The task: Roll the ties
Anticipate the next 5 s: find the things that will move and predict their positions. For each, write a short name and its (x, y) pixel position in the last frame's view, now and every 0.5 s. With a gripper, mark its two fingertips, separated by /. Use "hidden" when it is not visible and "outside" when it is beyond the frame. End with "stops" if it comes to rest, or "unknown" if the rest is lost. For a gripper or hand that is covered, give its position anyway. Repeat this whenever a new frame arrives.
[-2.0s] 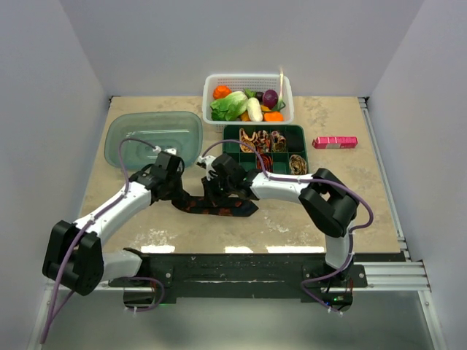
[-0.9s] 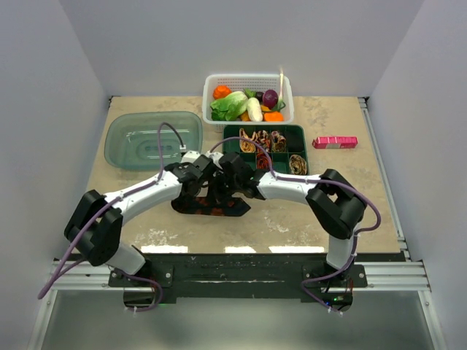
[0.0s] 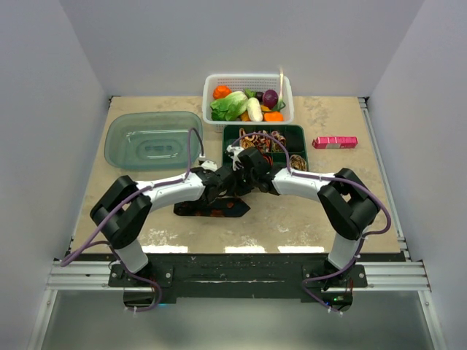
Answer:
robot's left gripper: (186, 201)/(191, 202) (193, 201)/(207, 204) (198, 191)/(217, 192) (182, 185)/(202, 181) (179, 206)/(191, 196) (182, 207)/(192, 199) (189, 207)/(197, 202) (194, 206)/(198, 203) (194, 203)/(197, 202) (188, 199)/(192, 198) (182, 197)/(188, 196)
robot's right gripper: (228, 193)/(228, 193) (228, 193)/(228, 193) (227, 194)/(227, 194) (207, 190)/(207, 190) (200, 200)/(200, 200) (204, 205)/(204, 205) stops

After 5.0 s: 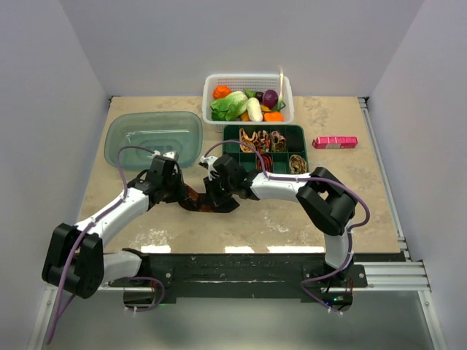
robot's left gripper: (182, 197)/(187, 196) (177, 195)/(182, 195) (175, 195)/(181, 196) (173, 197)/(178, 197) (177, 198)/(182, 200) (189, 198)/(197, 201) (196, 192)/(212, 195) (179, 189)/(199, 186) (171, 200)/(187, 192) (174, 206)/(188, 198) (175, 204)/(189, 196)
robot's right gripper: (206, 204)/(206, 204) (206, 204)/(206, 204) (207, 202)/(207, 202) (217, 193)/(217, 193) (226, 191)/(226, 191) (226, 191)/(226, 191) (226, 191)/(226, 191) (215, 191)/(215, 191) (213, 199)/(213, 199) (214, 207)/(214, 207) (208, 198)/(208, 198)

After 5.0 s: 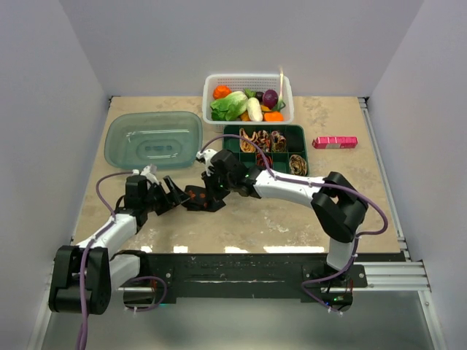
dark tie with orange flowers: (202, 199) (202, 199) (202, 199) (203, 199) (203, 198) (203, 192) (204, 183) (211, 184) (212, 188) stops
robot's left gripper: (175, 204)/(189, 196) (177, 202)/(190, 195) (185, 200)/(197, 194) (194, 202)/(203, 197) (199, 204)/(203, 201) (198, 195)/(202, 194) (199, 181)/(203, 181) (207, 186)/(210, 189) (208, 190)/(210, 194) stops
robot's right gripper: (207, 197)/(207, 197) (203, 197)/(203, 197) (207, 197)/(207, 197) (210, 197)/(210, 197) (212, 197)/(212, 197) (215, 175)/(225, 170) (210, 174)/(223, 161) (211, 176)/(219, 158) (214, 191)/(219, 172) (212, 201)/(214, 182) (210, 201)/(210, 193)

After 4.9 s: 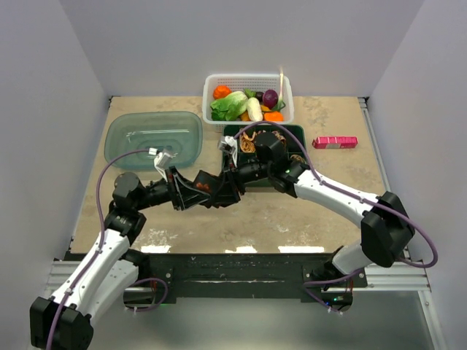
dark tie with orange flowers: (212, 190) (211, 191) (207, 183) (201, 166) (205, 149) (232, 138) (259, 137) (271, 147) (279, 159) (281, 166) (281, 166)
robot's left gripper: (208, 191)/(210, 195) (207, 192)/(210, 195) (204, 186)/(214, 191) (189, 158)/(208, 161) (142, 142)/(166, 136) (145, 157)/(170, 149) (147, 162)/(172, 154) (151, 162)/(176, 155) (155, 163)/(179, 157) stops
robot's right gripper: (210, 202)/(211, 191) (209, 201)/(209, 198) (204, 199)/(205, 196) (195, 180)/(196, 177) (206, 155)/(209, 153) (233, 137)/(237, 136) (261, 139)/(267, 138) (270, 147)/(276, 147) (281, 163)/(286, 163) (281, 166)/(287, 166) (280, 171)/(285, 171)

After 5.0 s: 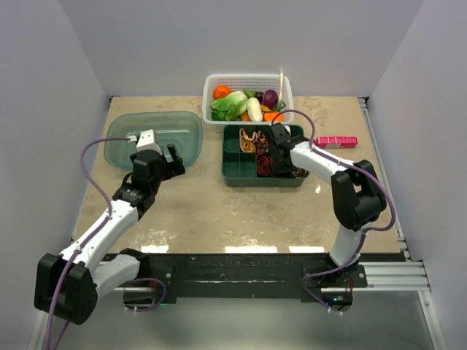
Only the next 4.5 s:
robot's left gripper: (157, 165)/(181, 159) (158, 166)/(181, 160) (158, 166)/(182, 160) (159, 166)/(182, 161) (159, 167)/(183, 162) (160, 167)/(183, 162) (160, 167)/(184, 162) (161, 166)/(184, 161) (163, 162)/(186, 157) (166, 153)/(189, 149)
robot's right gripper: (280, 171)/(285, 171) (280, 172)/(285, 171) (273, 166)/(289, 164) (273, 164)/(293, 161) (278, 165)/(278, 165) (277, 169)/(277, 169) (272, 172)/(283, 171) (266, 164)/(289, 161) (268, 144)/(294, 141) (272, 139)/(297, 136)

